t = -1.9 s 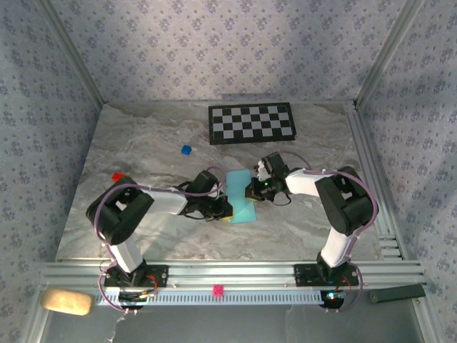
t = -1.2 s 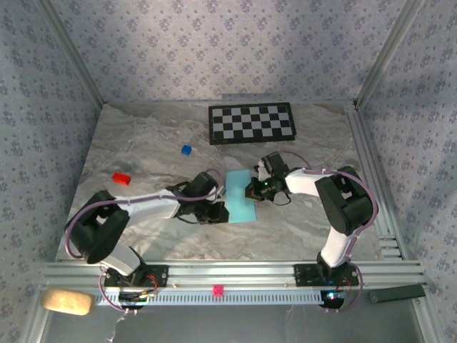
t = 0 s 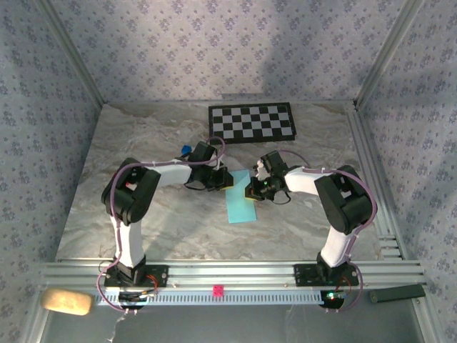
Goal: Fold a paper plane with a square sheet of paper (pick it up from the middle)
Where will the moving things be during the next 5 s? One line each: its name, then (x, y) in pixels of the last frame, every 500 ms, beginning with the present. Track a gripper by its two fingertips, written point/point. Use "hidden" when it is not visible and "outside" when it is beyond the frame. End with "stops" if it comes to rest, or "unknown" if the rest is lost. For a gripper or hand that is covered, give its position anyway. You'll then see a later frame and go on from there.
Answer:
robot's left gripper: (232, 186)/(234, 185) (230, 187)/(231, 187) (230, 185)/(231, 184) (229, 181)/(231, 180) (228, 179)/(229, 179) (225, 176)/(226, 175) (220, 172)/(222, 171) (228, 175)/(230, 174) (228, 191)/(230, 190) (230, 190)/(232, 189) (229, 197)/(231, 196)

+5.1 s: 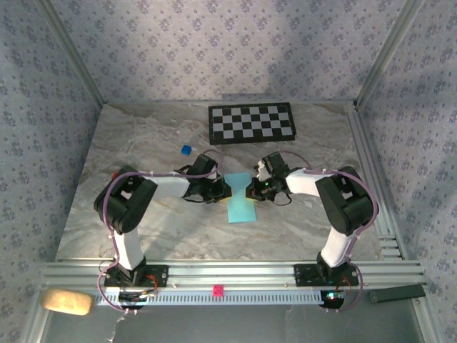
robot's left gripper: (229, 197)/(231, 196) (230, 184)/(232, 183) (233, 187)/(235, 186) (232, 186)/(234, 185) (232, 186)/(234, 185) (233, 179)/(235, 177) (231, 182)/(232, 180) stops
robot's right gripper: (247, 197)/(247, 197) (248, 197)/(249, 197) (250, 197)/(251, 198) (255, 207)/(262, 211) (254, 216)/(261, 220) (255, 215)/(261, 219) (255, 216)/(261, 221) (252, 217)/(258, 222) (251, 216)/(257, 221) (247, 210)/(253, 215) (244, 201)/(252, 206)

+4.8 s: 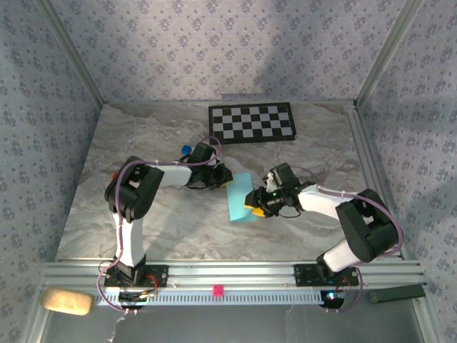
robot's left gripper: (230, 182)/(232, 180) (231, 182)/(232, 180) (231, 181)/(233, 180) (226, 179)/(233, 175) (215, 175)/(223, 172) (217, 181)/(225, 181) (236, 196)/(244, 203) (240, 207)/(248, 218) (242, 207)/(246, 213) (244, 208)/(244, 209) (241, 204)/(241, 204)
robot's right gripper: (244, 205)/(252, 211) (245, 199)/(251, 204) (247, 201)/(250, 203) (249, 200)/(249, 200) (248, 197)/(248, 198) (243, 190)/(246, 194) (245, 191)/(246, 193) (245, 191)/(246, 193) (246, 191)/(247, 192) (246, 190)/(248, 192) (249, 189)/(252, 193)

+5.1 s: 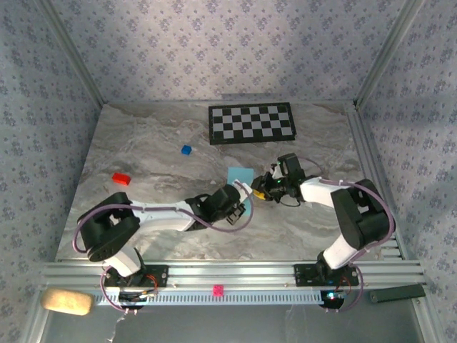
robot's left gripper: (241, 203)/(241, 203) (244, 203)/(244, 203) (243, 202)/(243, 202) (242, 201)/(242, 201) (242, 199)/(242, 199) (240, 199)/(243, 199) (242, 196)/(245, 197) (242, 196)/(243, 196) (241, 197)/(241, 197) (238, 194)/(238, 194) (237, 192)/(237, 192)
robot's right gripper: (250, 188)/(254, 192) (261, 192)/(264, 195) (254, 208)/(254, 208) (249, 210)/(249, 210) (254, 208)/(254, 208) (247, 201)/(248, 202) (247, 201)/(248, 202) (247, 201)/(248, 202) (251, 206)/(251, 206) stops

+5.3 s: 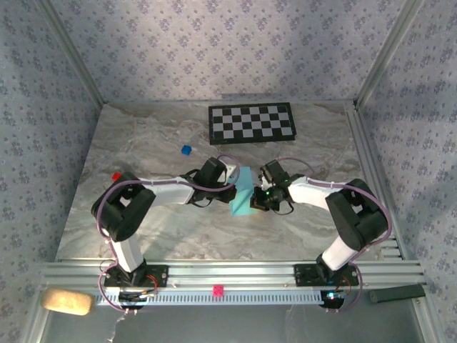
robot's right gripper: (252, 206)/(253, 207) (252, 206)/(253, 207) (252, 206)/(253, 207) (252, 206)/(253, 207) (252, 207)/(253, 207) (252, 204)/(254, 205) (243, 192)/(244, 192) (237, 194)/(237, 195) (239, 200)/(239, 200) (241, 190)/(241, 190) (244, 192)/(244, 192)

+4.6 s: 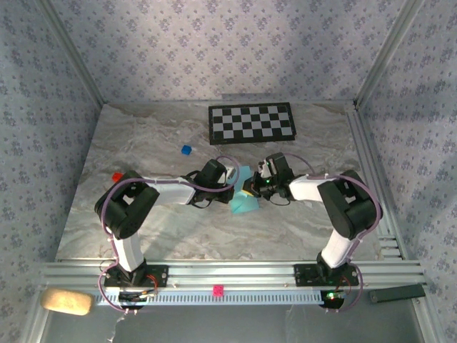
robot's left gripper: (232, 194)/(232, 194) (232, 194)/(232, 194) (232, 194)/(232, 194) (232, 194)/(232, 194) (232, 194)/(232, 194) (232, 194)/(232, 194) (232, 194)/(232, 194) (232, 194)/(232, 194) (224, 186)/(229, 186) (239, 199)/(240, 199) (242, 202)/(243, 201)
robot's right gripper: (242, 189)/(242, 189) (245, 192)/(245, 192) (249, 190)/(249, 190) (251, 187)/(251, 187) (251, 185)/(251, 185) (254, 179)/(254, 179) (242, 192)/(242, 192) stops

